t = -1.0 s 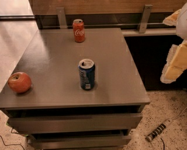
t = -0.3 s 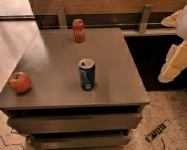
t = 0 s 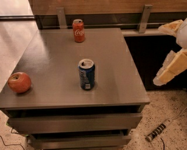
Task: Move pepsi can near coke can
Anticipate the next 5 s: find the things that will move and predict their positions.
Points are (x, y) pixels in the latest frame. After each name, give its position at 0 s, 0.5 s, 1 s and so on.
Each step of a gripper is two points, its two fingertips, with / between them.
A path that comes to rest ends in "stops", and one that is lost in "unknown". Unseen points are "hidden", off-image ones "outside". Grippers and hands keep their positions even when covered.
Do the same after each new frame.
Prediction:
blue pepsi can: (87, 74) (87, 74) (87, 74) (87, 74) (87, 74) (87, 74) (87, 74) (86, 75) (85, 75) (84, 77) (83, 77)
robot gripper: (155, 82)/(159, 29) (142, 85)/(148, 35) (128, 88)/(136, 42) (117, 87)/(126, 43) (111, 88)/(121, 45) (103, 90)/(112, 50) (91, 95)/(98, 56) (85, 93)/(92, 59) (78, 84)/(86, 64) (77, 83)/(84, 65) (76, 83)/(83, 66)

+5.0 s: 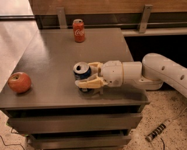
blue pepsi can: (83, 77) (88, 69) (94, 60) (99, 49) (105, 38) (107, 35) (105, 34) (99, 33) (95, 32) (94, 34) (93, 34)
robot gripper: (76, 83)/(83, 66) (82, 74)/(88, 59) (87, 63)/(93, 50) (93, 51)/(98, 41) (98, 39)/(103, 31) (100, 36)/(105, 29) (98, 34)/(103, 28) (92, 33)/(97, 27) (89, 32)/(94, 27) (88, 34)/(93, 28) (88, 34)/(92, 28)

